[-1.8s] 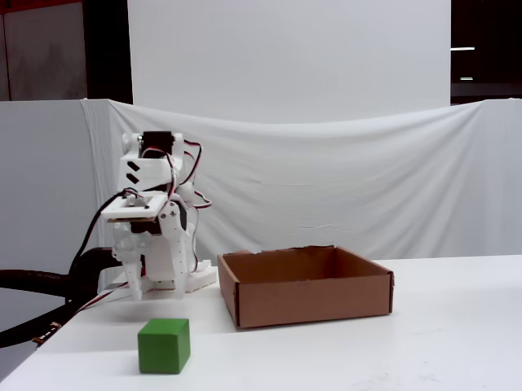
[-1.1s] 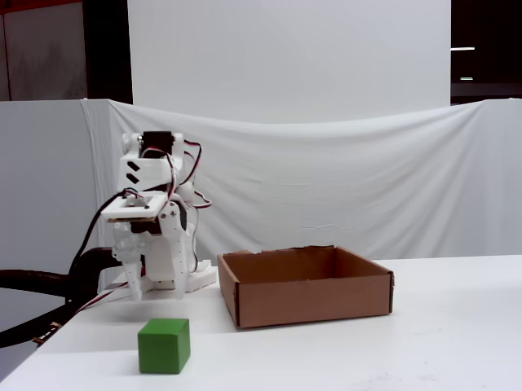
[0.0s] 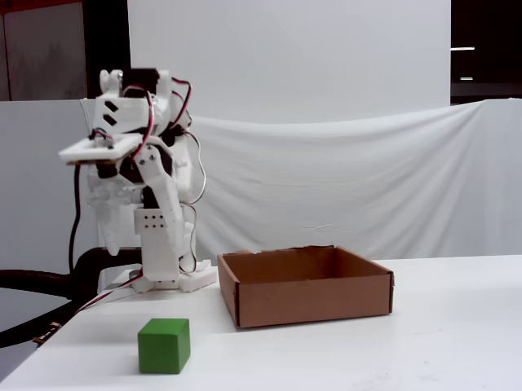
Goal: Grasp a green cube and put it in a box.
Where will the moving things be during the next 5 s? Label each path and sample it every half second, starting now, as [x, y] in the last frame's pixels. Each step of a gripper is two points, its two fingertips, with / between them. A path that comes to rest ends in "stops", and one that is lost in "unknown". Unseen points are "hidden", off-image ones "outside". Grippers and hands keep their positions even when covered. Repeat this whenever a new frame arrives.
green cube: [164, 346] [164, 346] [164, 346] [164, 346] [164, 346] [161, 337] [210, 273] [268, 225] [280, 270] [282, 283] [281, 284]
white robot gripper: [113, 254]/[178, 256] [122, 288]/[193, 286] [130, 323]/[208, 316] [137, 344]/[203, 337] [139, 350]/[190, 349] [137, 340]/[186, 341] [188, 278]/[232, 271] [249, 235]/[289, 219] [263, 277]/[297, 267] [265, 291]/[300, 281] [261, 272]/[307, 261]

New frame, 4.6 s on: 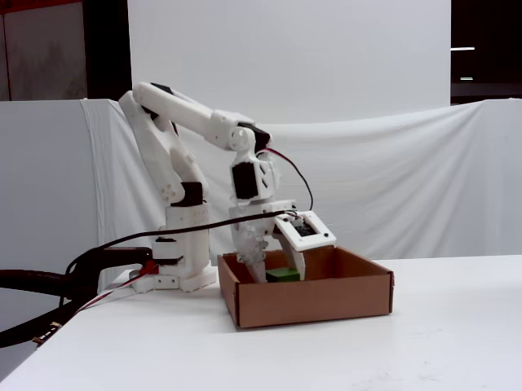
white robot gripper: [265, 292]/[301, 282] [259, 267]/[308, 256] [208, 245]/[264, 232] [139, 292]/[182, 292] [137, 299]/[179, 298] stops

